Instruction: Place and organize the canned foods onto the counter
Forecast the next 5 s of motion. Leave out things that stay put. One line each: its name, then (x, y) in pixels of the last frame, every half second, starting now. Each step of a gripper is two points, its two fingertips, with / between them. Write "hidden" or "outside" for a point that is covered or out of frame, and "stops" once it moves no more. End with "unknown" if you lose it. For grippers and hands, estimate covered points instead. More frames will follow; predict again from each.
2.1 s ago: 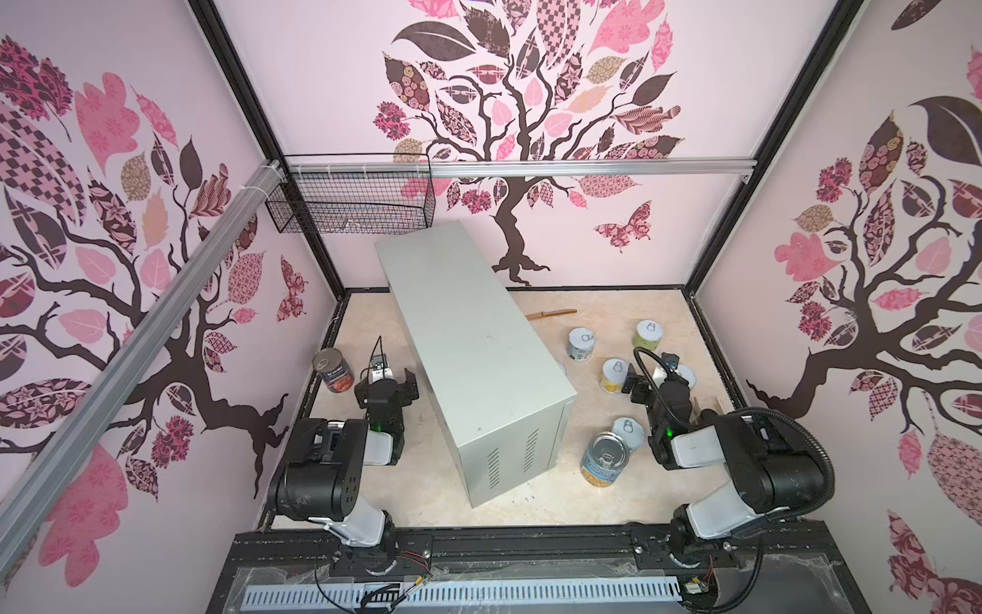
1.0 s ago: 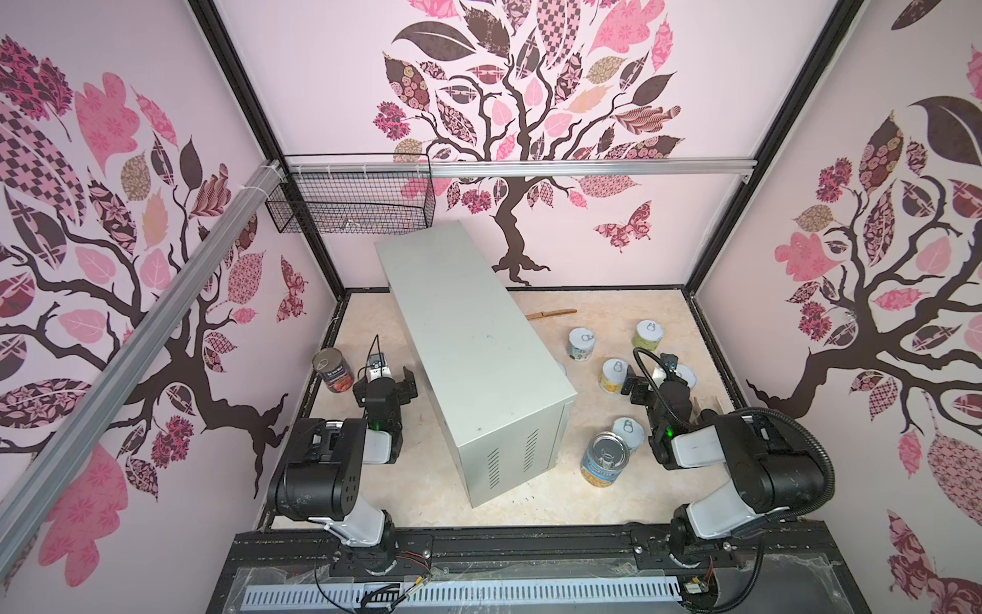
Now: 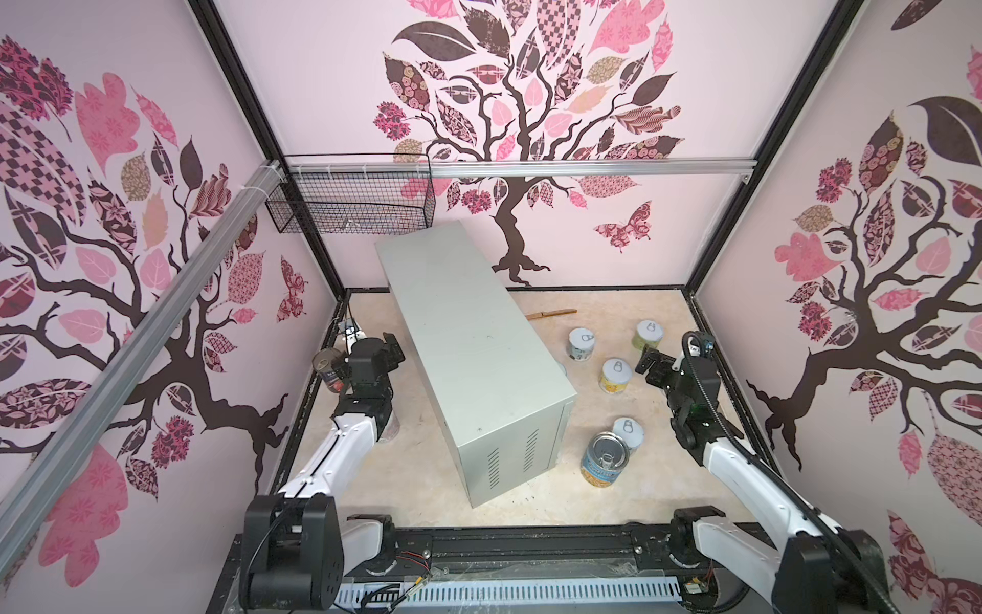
large blue-labeled soup can: (605, 459) (605, 459) (605, 459) (605, 459) (605, 459) (605, 459) (603, 457) (598, 440) (590, 417) (585, 408) (583, 408)
robot's left gripper: (346, 350)/(385, 334) (346, 369)/(386, 347) (354, 389)/(395, 371) (371, 398)/(412, 384) (379, 398)/(420, 387) (380, 398)/(421, 388) stops
robot's right gripper: (646, 346)/(684, 359) (612, 367)/(648, 371) (583, 422)/(621, 415) (582, 437)/(621, 430) (585, 445)/(625, 441) (586, 453)/(627, 449) (586, 451)/(622, 448) (581, 437)/(618, 434) (573, 407)/(607, 405) (566, 413)/(602, 408) (559, 407)/(593, 403)

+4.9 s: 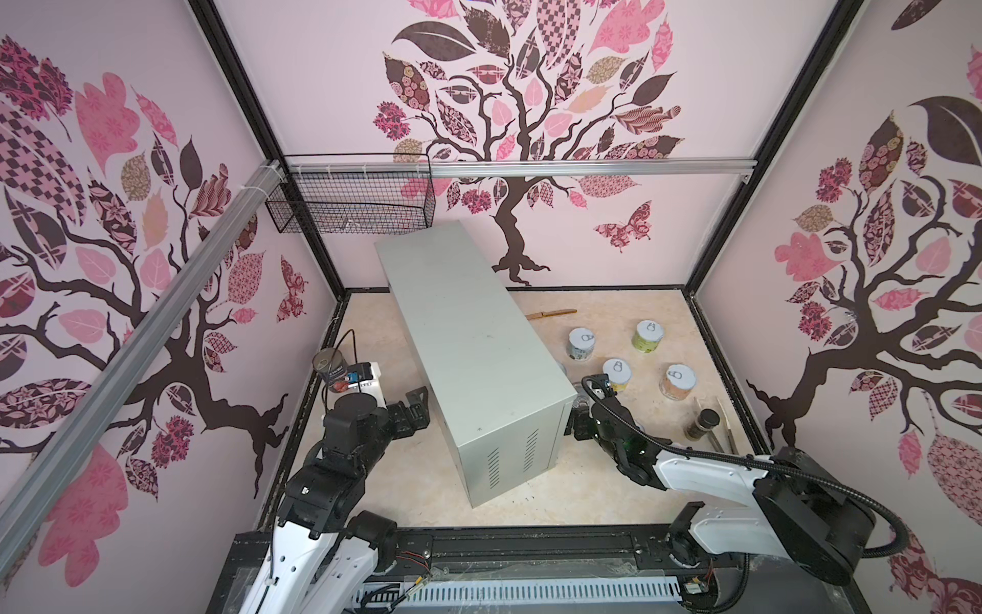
robot's left gripper: (386, 399)/(427, 390) (386, 399)/(427, 391) (387, 399)/(428, 391) (388, 399)/(429, 391) (385, 399)/(427, 391) (373, 391)/(418, 384) (363, 372)/(412, 367) (376, 376)/(422, 372) (384, 384)/(428, 381) (389, 391)/(432, 388) (389, 392)/(432, 388)
robot's right gripper: (560, 408)/(595, 404) (555, 417)/(589, 413) (554, 413)/(587, 409) (554, 408)/(584, 403) (559, 412)/(589, 407) (571, 405)/(603, 401) (582, 353)/(603, 352) (582, 376)/(620, 379) (581, 399)/(617, 405) (571, 393)/(604, 399) (568, 391)/(598, 395)

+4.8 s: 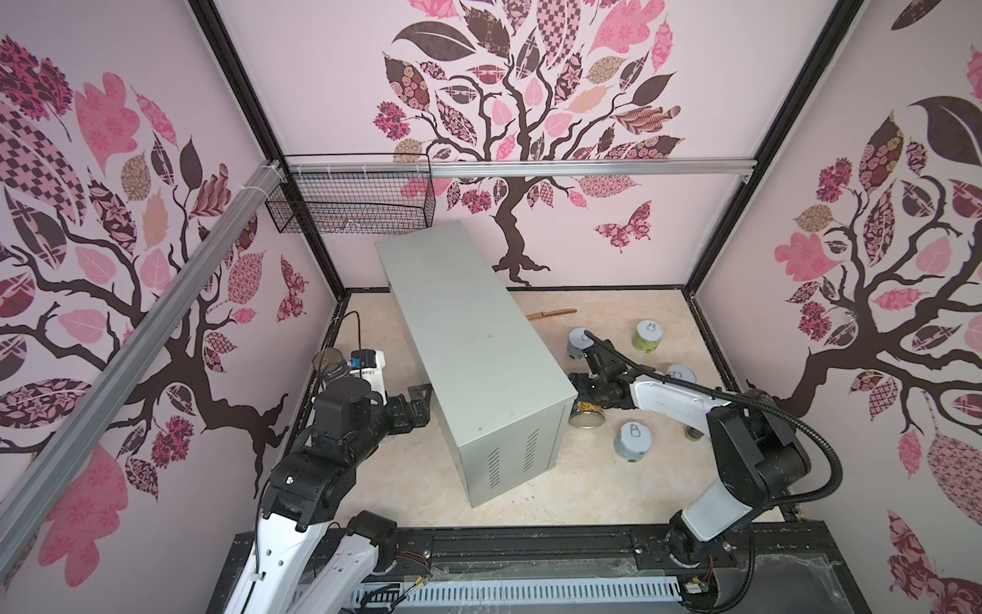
large blue-labeled soup can: (586, 401) (592, 396) (595, 378) (598, 328) (598, 275) (546, 273) (499, 273) (477, 278) (469, 279) stops
robot's left gripper: (389, 392)/(432, 388) (389, 393)/(432, 388) (387, 391)/(431, 386) (379, 373)/(424, 368) (380, 355)/(426, 353) (383, 347)/(428, 344) (380, 342)/(425, 339) (385, 338)/(428, 336) (387, 337)/(431, 335) (393, 334)/(437, 333) (403, 328)/(447, 329)
robot's right gripper: (567, 391)/(598, 395) (573, 396)/(604, 398) (578, 372)/(610, 373) (578, 313)/(612, 313) (578, 259)/(613, 256) (540, 254)/(566, 244) (486, 269)/(503, 246) (466, 276)/(477, 253) (456, 279)/(462, 253) (456, 285)/(463, 252) (470, 279)/(479, 246)

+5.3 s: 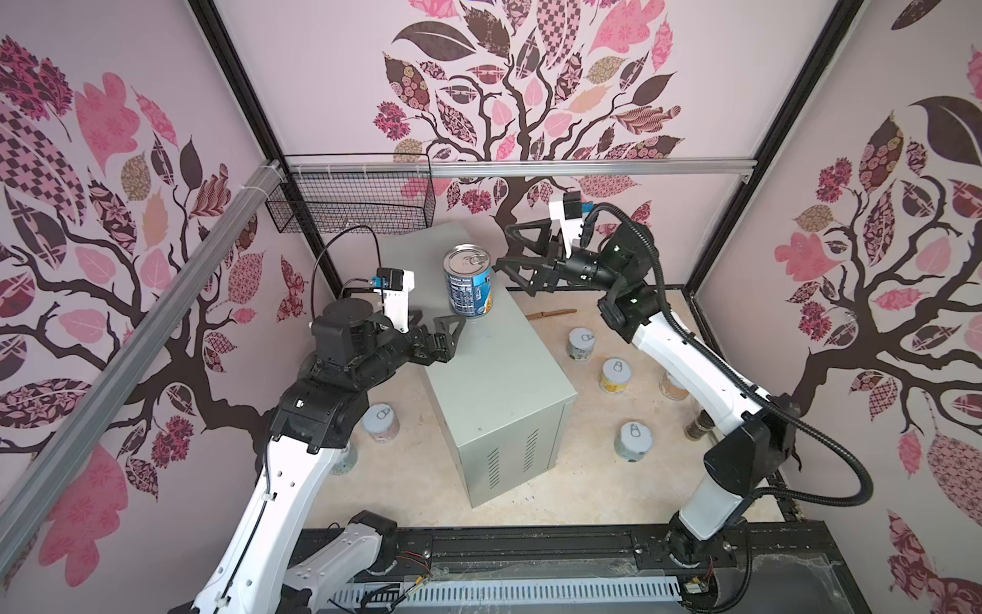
large blue-labeled soup can: (468, 281) (468, 281) (468, 281) (468, 280) (467, 278) (461, 272) (440, 257) (422, 239) (404, 231) stops
robot's left gripper: (420, 312)/(462, 319) (435, 292)/(475, 307) (442, 273)/(482, 289) (449, 266)/(487, 282) (452, 260)/(488, 275) (448, 258)/(482, 271) (421, 243)/(457, 250) (398, 226)/(434, 230) (377, 219)/(413, 220) (375, 218)/(411, 219) (367, 206)/(411, 207)
robot's right gripper: (496, 262)/(505, 229) (545, 264)/(555, 225) (547, 274)/(556, 232) (547, 277)/(555, 233) (543, 283)/(551, 239) (543, 283)/(551, 239) (534, 280)/(543, 240) (528, 281)/(537, 243) (521, 282)/(530, 247) stops

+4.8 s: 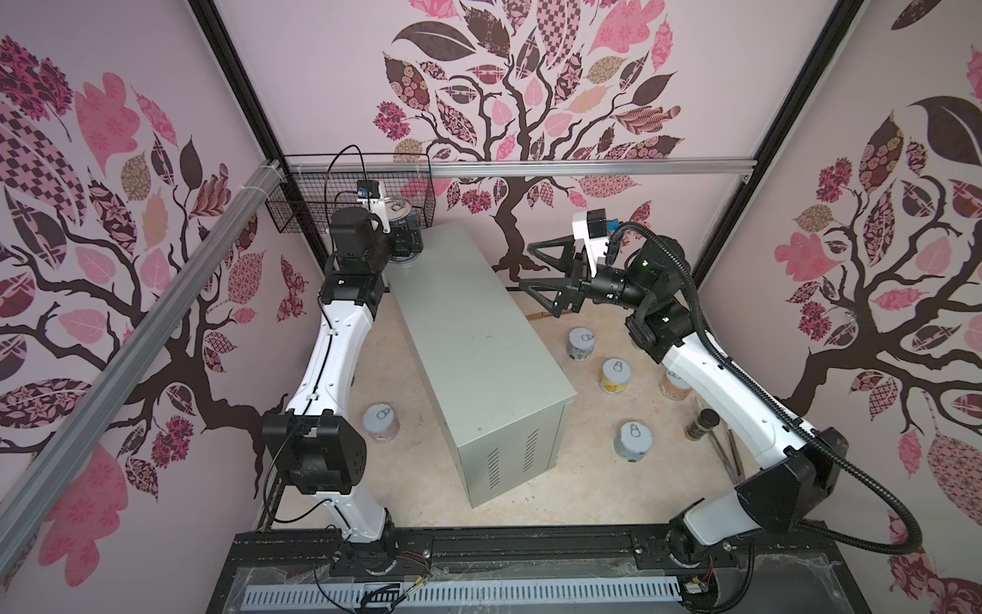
robot's left gripper: (371, 215)/(414, 215) (354, 195)/(402, 195) (326, 235)/(377, 222) (351, 331)/(394, 316) (369, 388)/(409, 371) (363, 420)/(400, 395) (358, 428)/(395, 400) (344, 437)/(381, 406) (342, 415)/(378, 386) (319, 384)/(356, 358) (301, 375)/(337, 354)
robot's right gripper: (521, 282)/(530, 247) (522, 273)/(535, 243) (548, 239)/(577, 234) (582, 305)/(620, 307) (588, 368)/(627, 373) (601, 397)/(639, 407) (626, 397)/(664, 416) (617, 402)/(655, 418) (588, 384)/(620, 393) (577, 402)/(601, 406) (570, 405)/(593, 406)

